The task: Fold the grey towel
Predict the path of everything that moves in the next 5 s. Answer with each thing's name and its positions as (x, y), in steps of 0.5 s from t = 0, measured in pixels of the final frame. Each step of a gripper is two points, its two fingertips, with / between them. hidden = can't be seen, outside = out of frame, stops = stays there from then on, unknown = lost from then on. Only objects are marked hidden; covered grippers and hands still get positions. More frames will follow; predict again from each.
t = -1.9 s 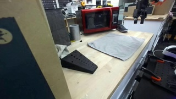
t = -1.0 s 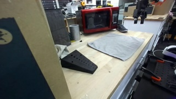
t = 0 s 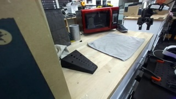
gripper: (147, 30)/(140, 30) (147, 30)/(140, 30) (147, 30)/(140, 30) (147, 30)/(140, 30) (147, 30)/(140, 30) (146, 30)/(139, 30) (145, 30)/(138, 30) (145, 31)/(138, 31) (145, 32)/(138, 33) (144, 33)/(137, 34) (144, 37)/(137, 37)

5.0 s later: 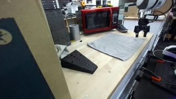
grey towel: (117, 46) (117, 45) (117, 45) (116, 45) (116, 45) (115, 46) (114, 46) (114, 47) stops
gripper: (144, 37)/(137, 37) (143, 39)/(139, 39) (141, 38)/(140, 38) (136, 36)/(136, 36) (128, 35)/(127, 35) (123, 39)/(123, 39) (120, 44)/(120, 44) (119, 50)/(119, 50) (119, 54)/(119, 55) (119, 48)/(120, 52) (120, 32)/(117, 35)

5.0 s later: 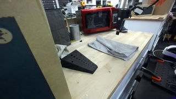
gripper: (120, 32)/(117, 35) (115, 33)/(111, 35) (106, 35)/(101, 37) (103, 37)/(98, 39) (101, 39)/(98, 40) (99, 39)/(99, 39) (99, 39)/(99, 39) (97, 39)/(97, 39) (94, 39)/(94, 39) (92, 41)/(91, 41) (100, 37)/(96, 37)

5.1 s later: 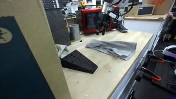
grey towel: (113, 49) (113, 49) (113, 49) (113, 49) (113, 49) (113, 49) (113, 49) (113, 49) (112, 46) (110, 43) (109, 42)
gripper: (102, 35)/(98, 35) (113, 32)/(108, 31) (113, 32)/(109, 31) (108, 34)/(103, 33) (100, 37)/(96, 35) (95, 40)/(91, 39) (94, 41)/(92, 40) (95, 40)/(94, 40) (96, 36)/(96, 36) (97, 32)/(97, 32) (97, 30)/(97, 30)

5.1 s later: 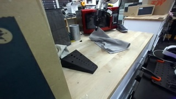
grey towel: (109, 42) (110, 44) (113, 45) (116, 45) (117, 45) (117, 46) (117, 46) (117, 46) (117, 45) (118, 44) (114, 43)
gripper: (96, 30)/(96, 30) (100, 37)/(100, 37) (113, 37)/(113, 37) (128, 38)/(128, 38) (125, 39)/(131, 37) (116, 39)/(125, 37) (118, 43)/(124, 43) (116, 44)/(119, 48) (117, 45)/(116, 50) (116, 45)/(116, 46) (114, 43)/(113, 44)

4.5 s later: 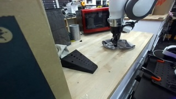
grey towel: (118, 44) (114, 43) (110, 42) (107, 44) stops
gripper: (116, 45)/(115, 46) (114, 43)/(114, 44) (106, 41)/(104, 42) (101, 34)/(94, 34) (105, 34)/(97, 33) (113, 36)/(105, 36) (113, 40)/(105, 40) (112, 41)/(105, 41) (113, 38)/(105, 39) (117, 33)/(111, 35) (117, 27)/(112, 28)

